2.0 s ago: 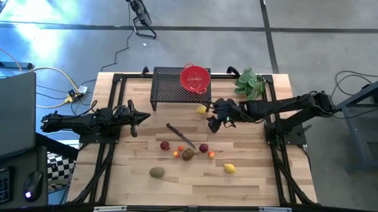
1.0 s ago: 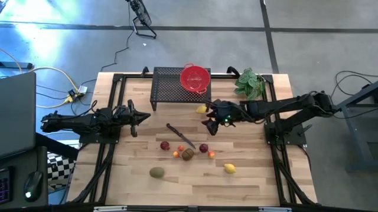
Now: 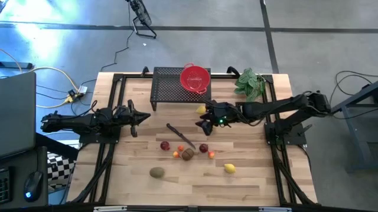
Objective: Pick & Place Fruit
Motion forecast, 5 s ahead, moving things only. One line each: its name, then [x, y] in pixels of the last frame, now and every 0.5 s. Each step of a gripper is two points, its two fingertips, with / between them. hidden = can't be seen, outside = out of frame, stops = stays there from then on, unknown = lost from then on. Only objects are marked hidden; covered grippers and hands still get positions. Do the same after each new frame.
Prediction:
robot's right gripper: [196, 123]/[200, 118] [200, 124]/[204, 119] [205, 124]/[210, 118] [200, 122]/[204, 117] [197, 121]/[201, 115] [197, 121]/[201, 115] [196, 121]/[201, 115] [196, 119]/[201, 113] [195, 118]/[199, 112] [196, 119]/[200, 112] [199, 120]/[204, 114]

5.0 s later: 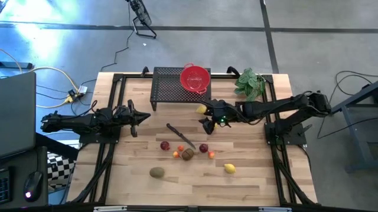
robot's right gripper: [199, 120]/[204, 114] [204, 121]/[209, 116] [208, 119]/[215, 114] [210, 120]/[216, 116] [199, 127]/[203, 122] [206, 123]/[210, 119] [210, 120]/[216, 115] [209, 122]/[216, 116] [208, 126]/[215, 120] stops

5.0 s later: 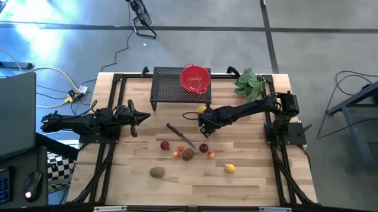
yellow pear: hidden hidden hidden hidden hidden [198, 102] [196, 89] [194, 75] [195, 74] [196, 77] [195, 78]
robot's right gripper: [208, 126]/[215, 120] [209, 126]/[215, 121] [209, 126]/[214, 121] [208, 126]/[213, 122] [199, 122]/[203, 118] [196, 103]/[199, 98] [197, 80]/[201, 75] [190, 77]/[196, 73] [191, 77]/[196, 72] [193, 80]/[198, 76] [192, 82]/[198, 76]

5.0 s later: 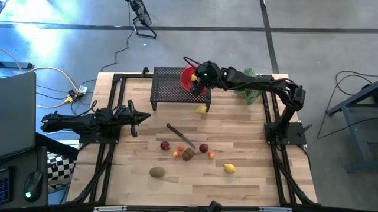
robot's right gripper: [192, 82]/[198, 76] [192, 82]/[197, 76] [192, 82]/[197, 76] [193, 81]/[198, 75] [192, 80]/[199, 73] [196, 74]/[202, 67] [210, 94]/[212, 90] [212, 100]/[212, 100] [211, 112]/[211, 112] [212, 117]/[212, 117] [211, 122]/[211, 122]

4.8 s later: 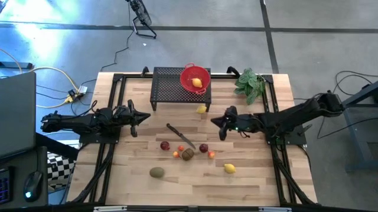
robot's right gripper: [211, 120]/[211, 120] [211, 122]/[211, 122] [211, 122]/[211, 122] [211, 119]/[211, 119] [209, 119]/[209, 119] [201, 124]/[201, 124] [194, 132]/[194, 132] [193, 132]/[193, 132] [195, 137]/[196, 130] [197, 142]/[198, 134] [200, 149]/[200, 141]

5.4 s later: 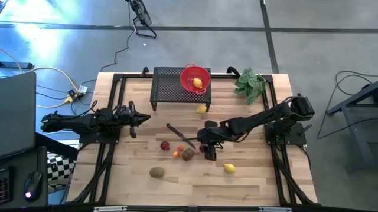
dark red plum: [204, 148] [204, 148] [204, 148] [204, 148] [204, 148] hidden hidden hidden hidden hidden [192, 104]
robot's right gripper: [200, 149]/[201, 142] [200, 146]/[201, 136] [201, 149]/[202, 139] [202, 151]/[202, 141] [203, 153]/[203, 143] [203, 153]/[203, 144] [203, 152]/[203, 144] [203, 152]/[203, 144] [197, 140]/[198, 132] [192, 122]/[193, 113] [189, 102]/[193, 94]

